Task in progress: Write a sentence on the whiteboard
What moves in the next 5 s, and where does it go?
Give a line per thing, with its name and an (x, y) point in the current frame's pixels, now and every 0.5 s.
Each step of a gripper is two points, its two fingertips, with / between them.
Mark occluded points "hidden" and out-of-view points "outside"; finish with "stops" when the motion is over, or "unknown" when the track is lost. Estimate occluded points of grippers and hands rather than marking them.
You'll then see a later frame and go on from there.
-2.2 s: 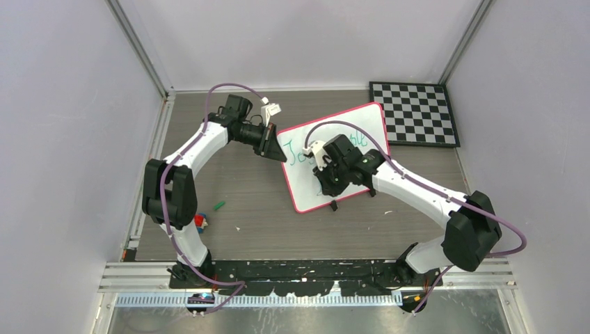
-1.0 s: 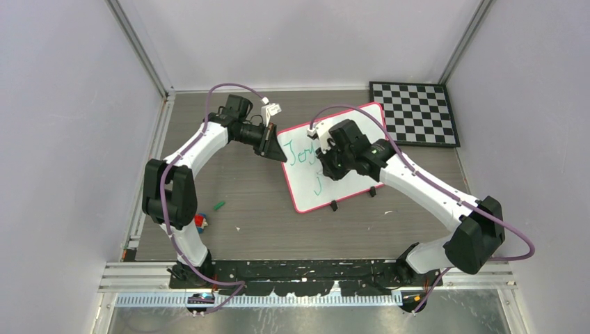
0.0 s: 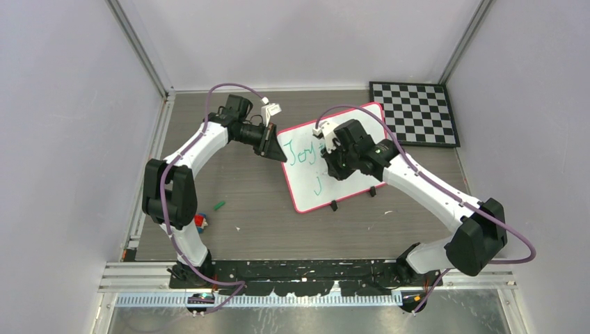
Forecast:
white marker pen: (329, 173) (327, 178) (334, 181) (334, 175) (332, 173) (329, 173) (333, 170) (337, 173) (338, 173) (340, 177) (342, 171)
robot's right gripper: (331, 173)/(333, 171) (330, 177)/(332, 175) (336, 180)/(338, 178) (337, 173)/(339, 171) (334, 171)/(336, 170) (330, 173)/(332, 171) (337, 169)/(339, 167) (339, 172)/(341, 171) (340, 171)/(342, 170) (343, 176)/(345, 174) (345, 166)/(348, 164)

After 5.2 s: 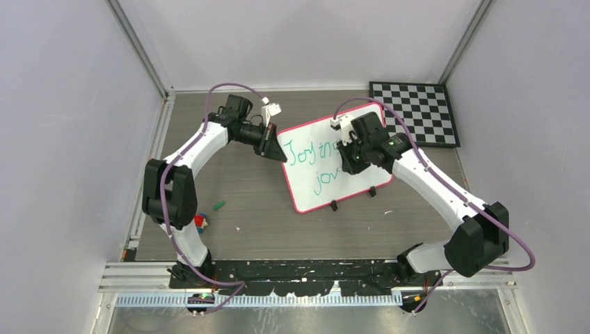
white marker pen: (343, 169) (344, 183) (345, 180) (349, 173) (351, 167) (352, 170) (353, 173) (352, 176) (349, 178) (357, 176) (356, 177)
robot's right gripper: (345, 168)/(348, 167) (346, 183)/(348, 181) (341, 185)/(343, 184) (356, 172)/(359, 171) (352, 167)/(355, 166) (348, 169)/(350, 168) (352, 173)/(354, 172) (354, 175)/(356, 174) (349, 178)/(351, 177) (359, 175)/(361, 174) (358, 177)/(360, 175)

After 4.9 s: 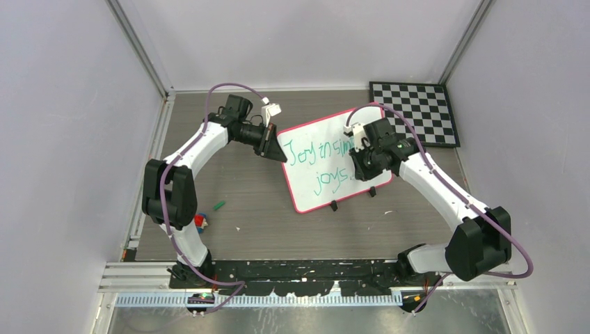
white marker pen: (356, 177) (354, 175) (348, 166) (349, 162) (348, 163) (348, 163) (348, 163) (348, 163) (340, 164) (331, 165) (323, 170)
green marker cap: (219, 206) (219, 206) (219, 206) (219, 206) (219, 206) hidden hidden hidden hidden hidden (291, 184)
robot's left gripper: (286, 159)/(286, 159) (284, 158)/(287, 160) (267, 141)/(275, 149) (209, 175)/(220, 185) (208, 201)/(216, 210) (219, 204)/(224, 211) (219, 203)/(222, 210) (217, 202)/(221, 210) (220, 204)/(222, 207) (262, 181)/(262, 184) (290, 186)/(291, 189)
robot's right gripper: (358, 176)/(360, 175) (355, 174)/(358, 173) (350, 165)/(352, 163) (351, 161)/(353, 160) (350, 161)/(352, 160) (350, 161)/(352, 160) (350, 161)/(352, 161) (350, 161)/(352, 161) (350, 161)/(352, 160) (336, 158)/(338, 158) (324, 170)/(325, 169)

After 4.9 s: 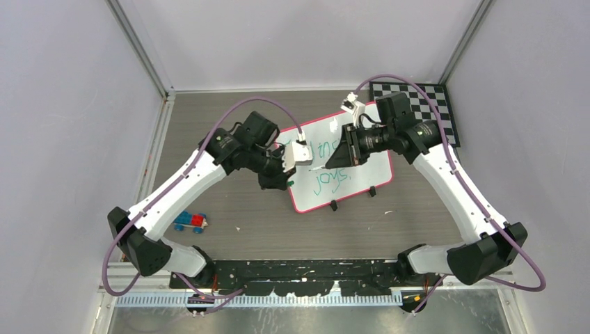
white marker pen: (325, 167) (319, 176) (318, 178) (317, 180) (317, 180) (317, 180) (316, 181) (317, 180) (319, 178) (322, 150) (318, 132)
green marker cap: (289, 184) (295, 186) (296, 186) (297, 186) (296, 188) (297, 188) (298, 187) (300, 186) (303, 184) (306, 153) (303, 135)
robot's left gripper: (286, 184)/(287, 187) (294, 186)/(294, 190) (295, 188)/(295, 191) (295, 188)/(295, 191) (294, 188)/(294, 192) (294, 189)/(294, 192) (296, 189)/(296, 192) (302, 185)/(303, 188) (302, 184)/(303, 187) (289, 148)/(295, 161) (285, 137)/(290, 139)
robot's right gripper: (327, 166)/(328, 165) (320, 175)/(322, 174) (319, 177)/(320, 176) (320, 178)/(321, 177) (320, 179)/(321, 178) (320, 179)/(321, 178) (319, 180)/(320, 179) (315, 180)/(316, 179) (314, 179)/(315, 179) (323, 151)/(324, 151) (317, 127)/(318, 128)

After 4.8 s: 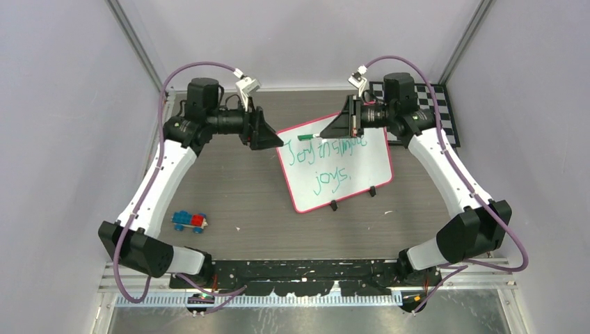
white marker pen: (320, 135) (315, 130) (312, 127) (311, 129) (309, 132) (289, 118) (261, 103) (219, 150) (230, 160) (241, 167) (248, 170)
green marker cap: (305, 137) (301, 132) (297, 129) (296, 131) (296, 133) (273, 122) (243, 111) (206, 153) (221, 167) (236, 178) (244, 183)
robot's left gripper: (276, 133)/(284, 142) (289, 133)/(291, 133) (293, 128)/(292, 128) (297, 132)/(297, 132) (298, 135)/(298, 135) (297, 136)/(297, 136) (233, 108)/(233, 108) (207, 156)/(209, 156) (218, 170)/(220, 168) (217, 177)/(223, 174) (203, 173)/(222, 171)
robot's right gripper: (321, 135)/(322, 136) (316, 125)/(317, 126) (313, 129)/(313, 129) (311, 130)/(312, 131) (310, 134)/(310, 134) (310, 134)/(310, 134) (349, 111)/(352, 118) (370, 134)/(382, 140) (370, 141)/(382, 148) (370, 143)/(383, 149) (382, 151)/(398, 156)

